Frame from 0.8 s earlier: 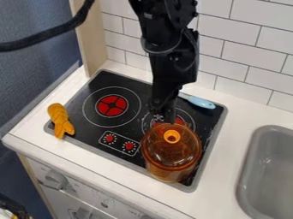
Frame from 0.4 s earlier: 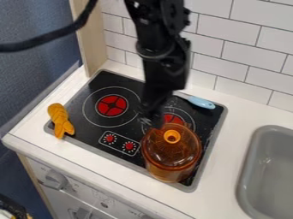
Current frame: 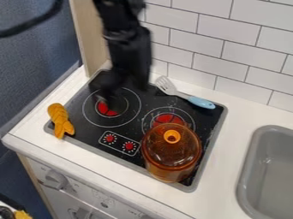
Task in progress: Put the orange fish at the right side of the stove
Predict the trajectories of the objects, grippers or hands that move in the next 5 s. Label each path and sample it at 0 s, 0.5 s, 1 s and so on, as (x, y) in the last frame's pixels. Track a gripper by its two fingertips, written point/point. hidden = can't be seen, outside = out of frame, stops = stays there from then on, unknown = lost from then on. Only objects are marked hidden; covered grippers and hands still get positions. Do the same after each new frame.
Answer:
orange toy fish: (60, 120) (60, 120) (61, 120) (61, 120) (61, 121) (62, 120) (68, 118) (83, 112) (117, 100) (158, 98) (178, 104)
black robot gripper: (116, 111)/(143, 90) (77, 106)/(109, 90) (53, 107)/(87, 94) (53, 114)/(83, 104) (52, 122)/(78, 113) (53, 127)/(75, 121) (62, 123)/(78, 118) (80, 115)/(92, 109) (118, 104)/(127, 96) (162, 103)/(168, 94) (183, 110)/(188, 99)

